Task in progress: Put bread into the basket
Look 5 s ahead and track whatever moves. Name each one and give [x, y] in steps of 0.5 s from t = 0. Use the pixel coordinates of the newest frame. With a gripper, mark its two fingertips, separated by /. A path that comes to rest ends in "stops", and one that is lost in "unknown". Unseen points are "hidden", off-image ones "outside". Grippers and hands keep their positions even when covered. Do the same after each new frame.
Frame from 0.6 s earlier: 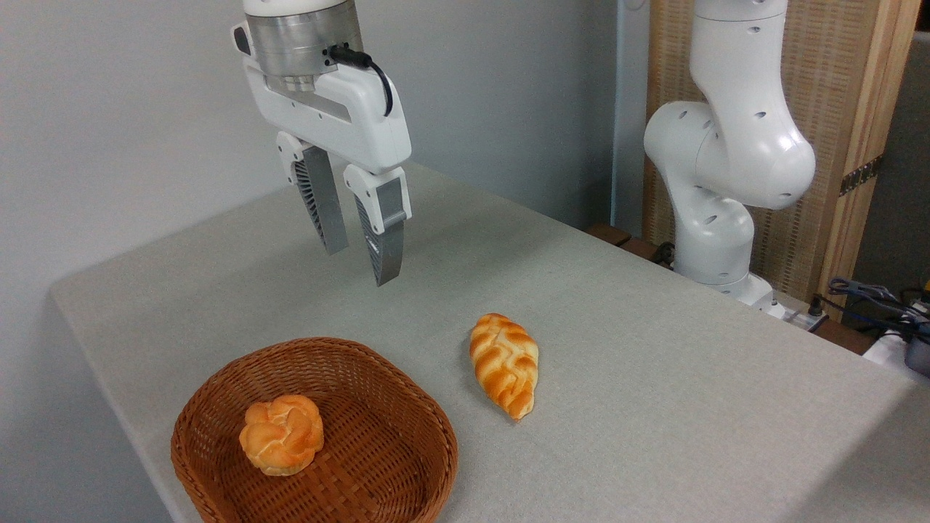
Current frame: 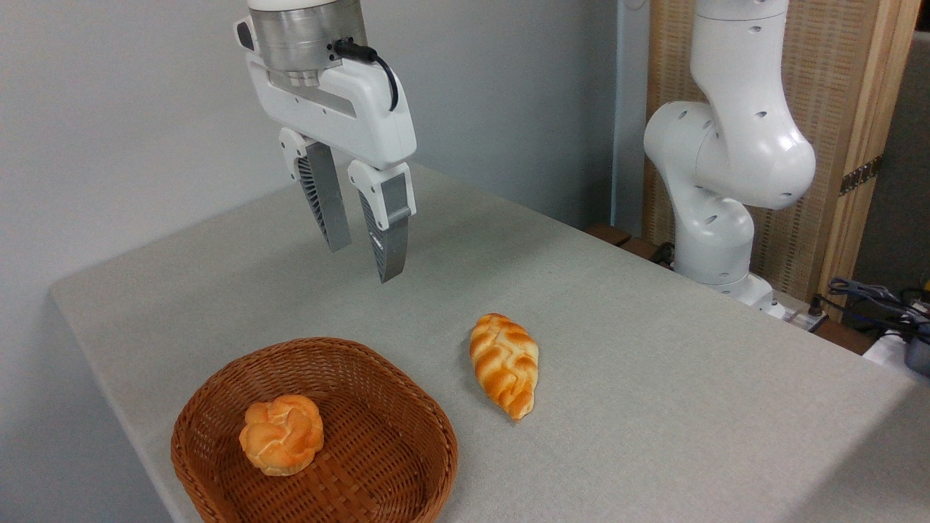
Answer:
long braided bread loaf: [504, 363] [504, 363] [504, 363] [504, 363] [504, 363] [504, 363] [503, 362] [500, 360] [499, 359] [460, 331] [395, 325]
white gripper with grey fingers: [340, 248]/[391, 278] [383, 243]/[422, 277] [419, 241]/[453, 277] [427, 254]/[478, 281] [440, 285]/[507, 297] [460, 339]/[535, 336] [472, 367]/[541, 366] [472, 369]/[530, 370] [475, 368]/[526, 369] [439, 331]/[481, 334] [378, 319]/[411, 328]

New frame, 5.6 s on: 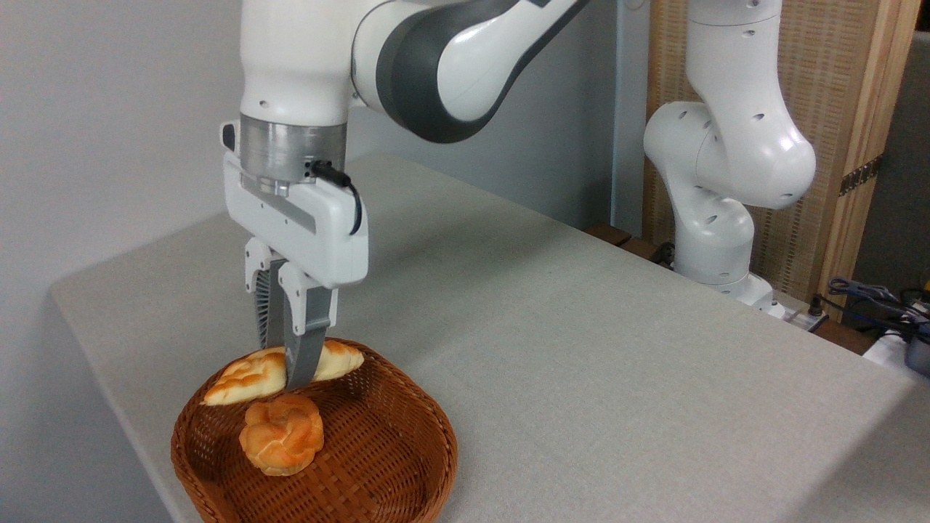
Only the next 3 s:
long braided bread loaf: [283, 370] [287, 412] [315, 463] stops
white gripper with grey fingers: [275, 366]/[299, 386] [260, 376]/[290, 405] [259, 376]/[295, 415] [298, 324]/[350, 366] [349, 215]/[401, 248] [333, 216]/[383, 248] [332, 222]/[380, 253]

